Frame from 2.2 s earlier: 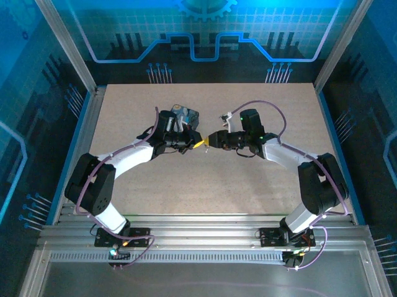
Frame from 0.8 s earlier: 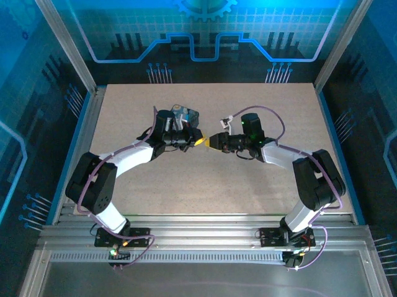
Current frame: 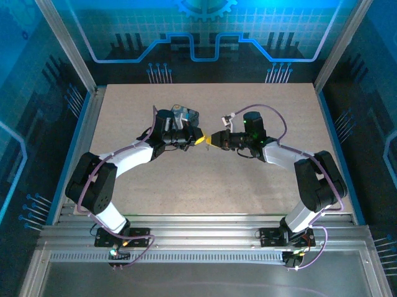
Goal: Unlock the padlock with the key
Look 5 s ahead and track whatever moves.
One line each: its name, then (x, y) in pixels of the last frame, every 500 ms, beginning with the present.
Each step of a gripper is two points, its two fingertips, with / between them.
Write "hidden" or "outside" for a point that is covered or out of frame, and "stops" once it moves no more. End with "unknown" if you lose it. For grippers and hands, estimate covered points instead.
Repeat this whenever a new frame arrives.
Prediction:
small silver keys on ring: (207, 144) (207, 144) (209, 149) (211, 152) (212, 152) (212, 152) (212, 152) (211, 152) (210, 152) stops
dark blue tin box: (180, 126) (180, 126) (180, 126) (180, 126) (177, 124) (172, 121) (169, 119) stops
robot's left gripper: (206, 136)/(206, 136) (205, 137)/(206, 136) (196, 143)/(202, 136) (195, 139)/(202, 133) (183, 136)/(191, 130) (168, 132)/(178, 126) (172, 139)/(182, 134) (172, 137)/(182, 132) (167, 142)/(177, 137) (165, 135)/(174, 131) (155, 112)/(166, 109)
robot's right gripper: (207, 141)/(208, 141) (208, 143)/(208, 143) (210, 151)/(210, 151) (213, 152)/(213, 152) (213, 150)/(213, 150) (212, 149)/(212, 149) (213, 150)/(213, 150) (212, 153)/(212, 153) (211, 153)/(211, 153) (210, 149)/(210, 149) (209, 149)/(209, 149)

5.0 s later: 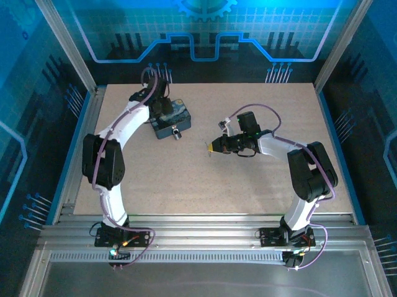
small dark padlock: (177, 134) (177, 134) (171, 137) (166, 141) (162, 146) hidden hidden hidden hidden hidden hidden
dark blue tin box: (169, 119) (169, 119) (158, 128) (147, 137) (143, 142) (143, 142) (143, 142) (138, 137) stops
robot's left gripper: (155, 113)/(167, 109) (152, 120)/(164, 117) (147, 133)/(159, 130) (139, 147)/(152, 144) (137, 149)/(151, 145) (163, 156)/(176, 147) (158, 159)/(169, 149) (140, 156)/(151, 145) (142, 155)/(154, 144) (144, 153)/(154, 143) (142, 152)/(149, 145)

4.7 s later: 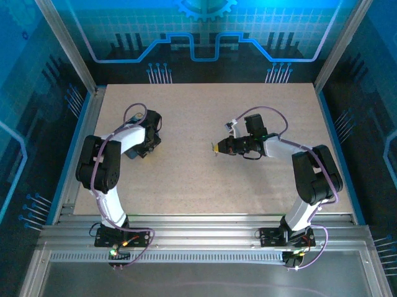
small silver keys on ring: (215, 148) (215, 149) (213, 153) (205, 157) (198, 158) (193, 158) (195, 158) (197, 157) (195, 155) stops
dark blue tin box: (138, 135) (137, 135) (139, 135) (147, 134) (160, 135) (171, 136) (174, 136) (177, 137) stops
robot's left gripper: (143, 152)/(152, 144) (143, 152)/(149, 147) (145, 151)/(150, 147) (154, 147)/(159, 143) (171, 147)/(175, 143) (180, 149)/(184, 144) (185, 149)/(188, 144) stops
robot's right gripper: (215, 149)/(215, 149) (215, 150)/(215, 150) (214, 152)/(214, 152) (205, 158)/(205, 158) (193, 159)/(193, 159) (194, 160)/(194, 160) (198, 158)/(198, 158) (200, 159)/(200, 159) (197, 156)/(197, 156) stops

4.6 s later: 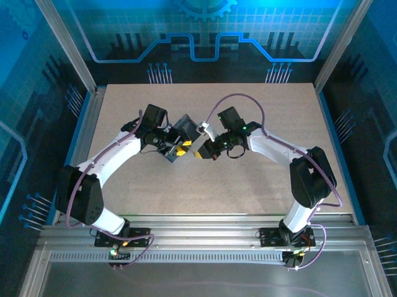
small silver keys on ring: (195, 154) (193, 154) (191, 154) (189, 154) (186, 156) (182, 158) (181, 159) (181, 158) stops
small dark padlock: (184, 148) (182, 149) (181, 149) (179, 150) (178, 152) (176, 153) (174, 154) (174, 152) stops
dark blue tin box: (179, 138) (178, 138) (177, 138) (176, 140) (174, 144) (170, 147) stops
robot's left gripper: (187, 150)/(190, 145) (186, 149)/(190, 144) (185, 150)/(189, 146) (182, 152)/(185, 147) (182, 155)/(185, 149) (178, 154)/(181, 148) (176, 157)/(179, 151) (175, 159)/(178, 153) (176, 154)/(179, 148) stops
robot's right gripper: (197, 155)/(197, 155) (196, 154)/(196, 154) (194, 156)/(194, 156) (189, 155)/(189, 155) (186, 154)/(186, 154) (183, 151)/(185, 150) (196, 150)/(200, 146) (186, 157)/(188, 149) (183, 157)/(185, 151) (182, 155)/(184, 150) (181, 154)/(182, 151)

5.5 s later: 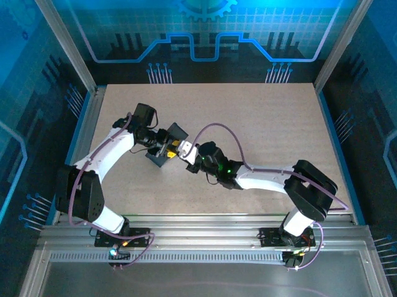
small silver keys on ring: (180, 154) (184, 153) (185, 154) (187, 154) (191, 152) (198, 148) hidden hidden hidden (202, 143) (203, 143)
small dark padlock: (173, 148) (176, 148) (177, 148) (178, 147) (183, 145) (190, 143) (195, 140) (196, 139) (197, 138) stops
dark blue tin box: (167, 145) (168, 144) (170, 145) (172, 145) (177, 146) (184, 147) (190, 147) (191, 145) (191, 143) stops
robot's left gripper: (176, 152)/(179, 147) (177, 152)/(180, 146) (177, 153)/(180, 147) (176, 152)/(180, 145) (159, 146)/(166, 134) (151, 141)/(161, 133) (167, 144)/(177, 138) (175, 148)/(184, 143) stops
robot's right gripper: (182, 152)/(182, 151) (188, 148)/(193, 145) (179, 151)/(184, 149) (178, 149)/(180, 148) (188, 146)/(189, 146) (197, 143)/(198, 143) (200, 139)/(201, 139) (200, 137)/(201, 135) (202, 148)/(207, 141) (206, 137)/(214, 134) (198, 140)/(205, 140)

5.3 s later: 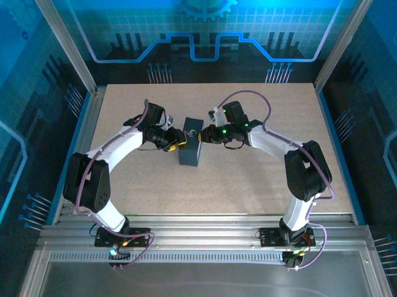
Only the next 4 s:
small silver keys on ring: (203, 142) hidden hidden hidden hidden hidden (235, 133) (236, 141) (239, 154)
small dark padlock: (198, 136) (196, 135) (195, 133) (198, 131) (203, 129) (205, 125) (222, 123) (234, 130) (237, 145)
dark blue tin box: (192, 142) (190, 140) (190, 140) (194, 139) (199, 136) stops
robot's left gripper: (178, 146)/(185, 142) (179, 145)/(185, 142) (179, 145)/(185, 142) (180, 143)/(186, 139) (182, 142)/(188, 138) (186, 143)/(191, 140) (182, 145)/(191, 140) (172, 139)/(181, 132) (161, 145)/(172, 138)
robot's right gripper: (200, 138)/(201, 138) (198, 137)/(199, 137) (197, 135)/(198, 135) (201, 132)/(202, 133) (210, 130)/(211, 130) (205, 125)/(206, 126) (219, 119)/(220, 119) (237, 149)/(241, 151) (213, 132)/(233, 134)

